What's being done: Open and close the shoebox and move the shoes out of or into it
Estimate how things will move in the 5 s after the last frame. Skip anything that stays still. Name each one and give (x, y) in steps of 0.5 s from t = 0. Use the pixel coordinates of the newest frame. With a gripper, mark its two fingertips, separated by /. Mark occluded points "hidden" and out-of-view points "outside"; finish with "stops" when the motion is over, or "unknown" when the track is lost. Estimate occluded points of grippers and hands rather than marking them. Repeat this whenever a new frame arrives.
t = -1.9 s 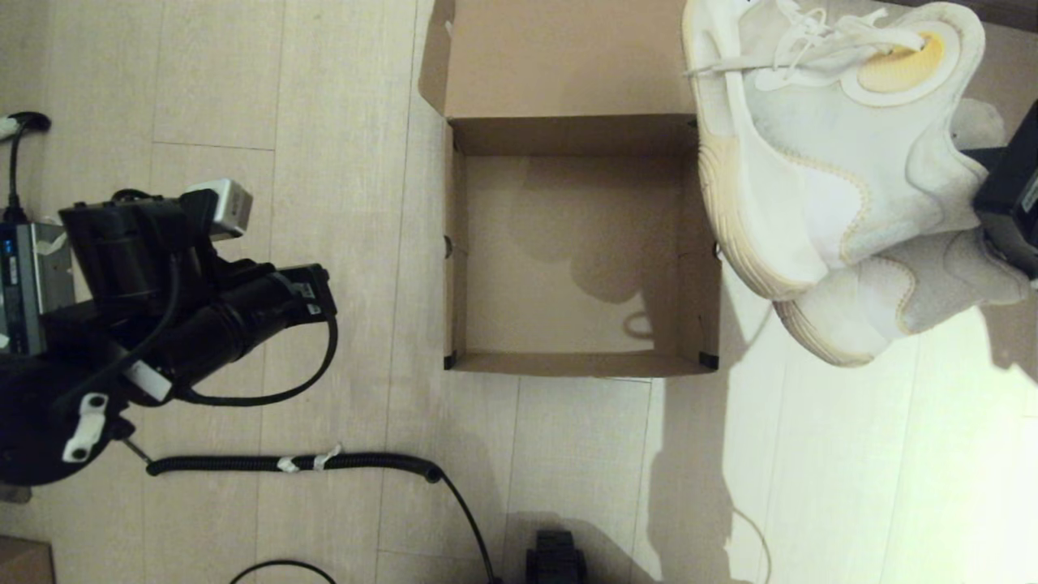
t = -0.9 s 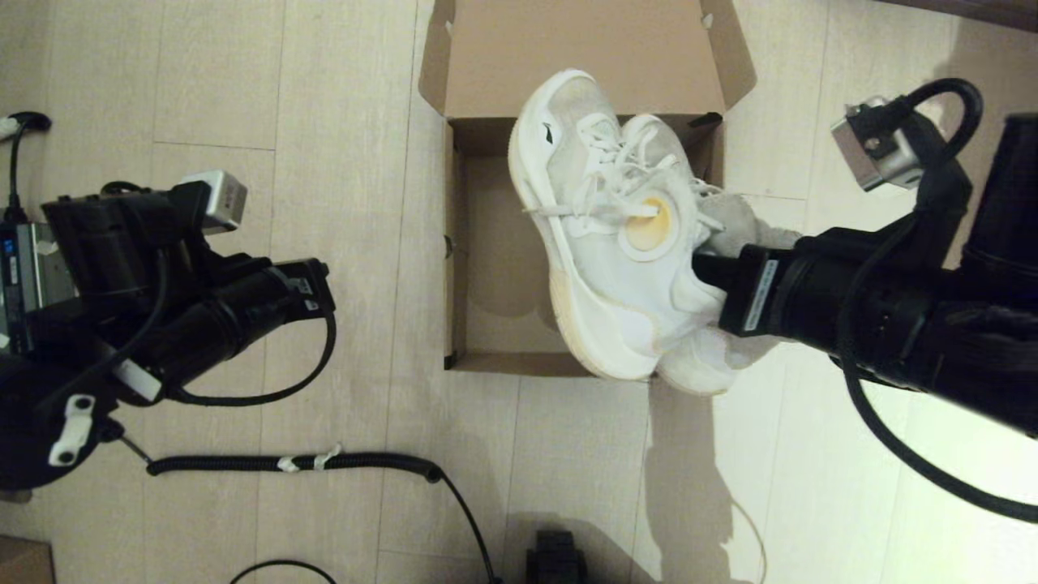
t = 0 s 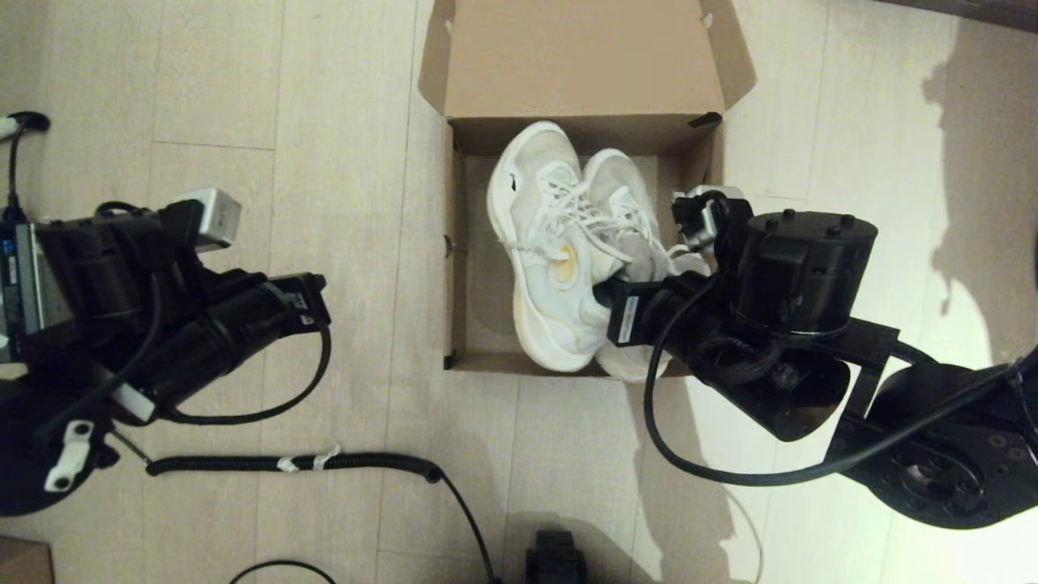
white left-foot sneaker: (550, 247) (552, 247) (537, 234) (538, 235) (539, 235) (539, 235) (539, 235) (539, 235) (530, 238) (527, 266) (534, 293)
white right-foot sneaker: (636, 263) (633, 264) (618, 235) (620, 236) (621, 237) (621, 237) (621, 237) (621, 237) (613, 242) (610, 271) (616, 299)
brown cardboard shoebox with hinged lid: (584, 175) (584, 174) (582, 162) (582, 162) (582, 162) (582, 162) (582, 162) (582, 162) (576, 166) (574, 186) (581, 205)
robot's left gripper: (310, 285)/(313, 284) (310, 285)/(312, 285) (310, 284)/(313, 284) (321, 243)/(324, 243) (347, 163)/(350, 163) (369, 131)/(371, 131) (405, 138)/(406, 137) (432, 179)/(433, 178) (436, 191)/(437, 190) (451, 220)/(452, 219) (450, 285)/(452, 284)
robot's right gripper: (601, 278)/(622, 278) (603, 272)/(623, 272) (586, 256)/(639, 257) (682, 196)/(740, 207) (823, 170)/(825, 171) (801, 166)/(802, 168) (770, 185)/(771, 187) (733, 206)/(733, 208) (689, 223)/(689, 225) (676, 255)/(677, 256) (705, 299)/(706, 301)

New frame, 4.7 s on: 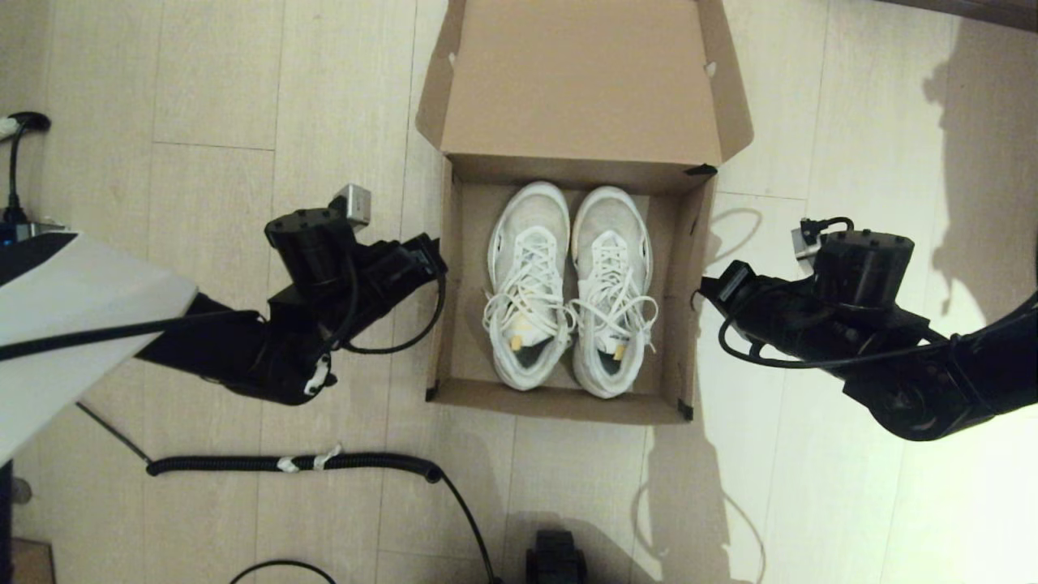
white left-foot sneaker: (529, 286) (538, 300) (547, 315) stops
white right-foot sneaker: (611, 292) (620, 305) (628, 318) stops
brown cardboard shoebox with hinged lid: (576, 200) (585, 210) (594, 221) stops
robot's left gripper: (451, 249)/(453, 249) (447, 296)/(449, 296) (392, 266)/(393, 265) (345, 170)/(347, 168) (358, 128)/(359, 127) (413, 140)/(413, 138) (442, 151)/(443, 150) stops
robot's right gripper: (681, 279)/(682, 281) (732, 312)/(734, 313) (805, 246)/(806, 248) (817, 181)/(817, 183) (789, 160)/(789, 162) (764, 142)/(763, 144) (745, 133)/(744, 135) (723, 131)/(722, 133) (725, 136)/(723, 138) (722, 138)/(720, 140) (710, 134)/(708, 136)

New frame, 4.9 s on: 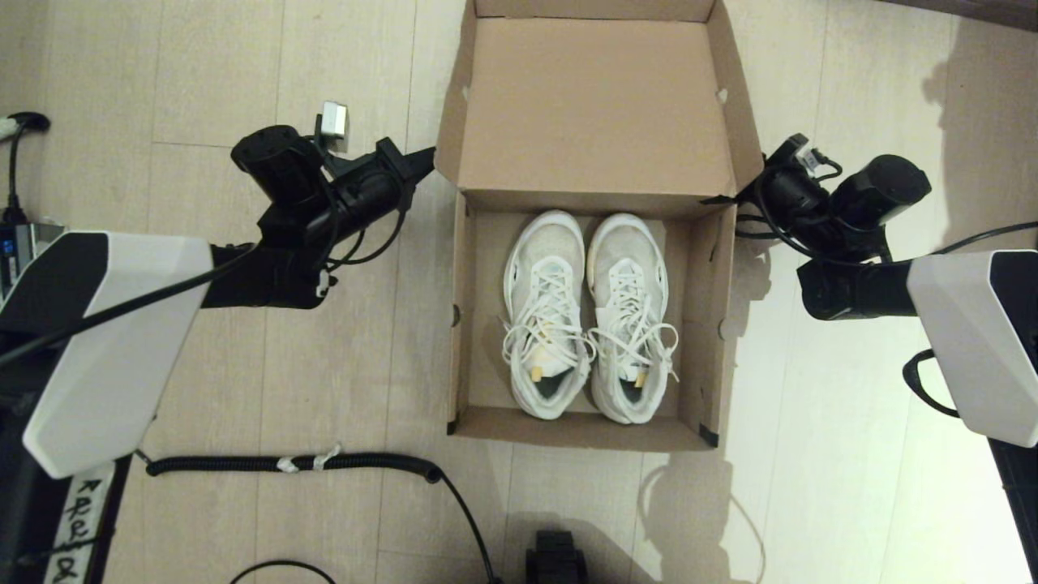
brown cardboard shoebox with hinged lid: (594, 221) (587, 219) (589, 214) (589, 209) (587, 205) (586, 200) (592, 190) (608, 182) (614, 181) (621, 279) (615, 322)
robot's left gripper: (447, 157)/(447, 156) (451, 160)/(452, 159) (453, 160)/(453, 159) (443, 151)/(443, 150) (420, 138)/(421, 137) (429, 131)/(429, 130) (440, 114)/(441, 113) (433, 85)/(433, 83) (449, 77)/(449, 76) (471, 65)/(471, 63) (450, 79)/(450, 76)
robot's right gripper: (713, 135)/(711, 137) (712, 124)/(710, 126) (731, 91)/(728, 94) (735, 75)/(733, 78) (738, 65)/(736, 68) (739, 57)/(736, 60) (741, 65)/(739, 69) (748, 98)/(746, 102) (780, 83)/(778, 87) (824, 55)/(821, 61) (885, 21)/(881, 28)

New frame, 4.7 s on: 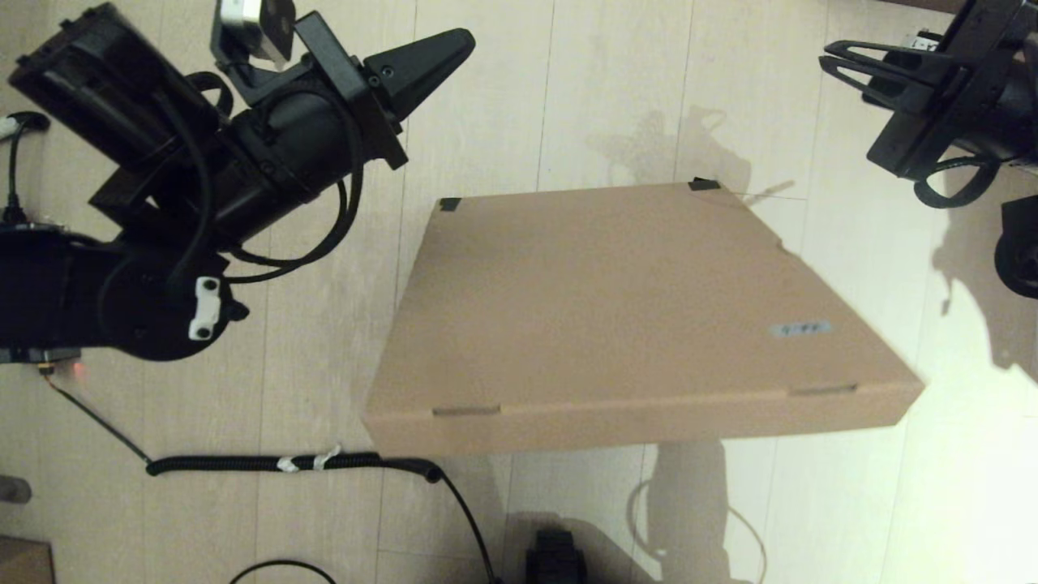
brown cardboard shoebox with hinged lid: (624, 323) (610, 321) (595, 320) (589, 320) (589, 320) (589, 320) (604, 320) (616, 323) stops
robot's left gripper: (469, 63)/(469, 60) (428, 113)/(428, 110) (435, 281)/(436, 282) (390, 308)/(393, 308) (369, 285)/(371, 285) (410, 261)/(412, 261) (450, 255)/(452, 255) (454, 258)/(456, 258) (361, 274)/(364, 274) (207, 335)/(210, 334) (152, 565)/(156, 565)
robot's right gripper: (840, 45)/(836, 50) (893, 36)/(889, 43) (823, 249)/(821, 251) (830, 279)/(831, 279) (799, 274)/(802, 274) (778, 285)/(780, 284) (781, 294)/(783, 294) (801, 307)/(803, 307) (885, 306)/(889, 306) outside outside

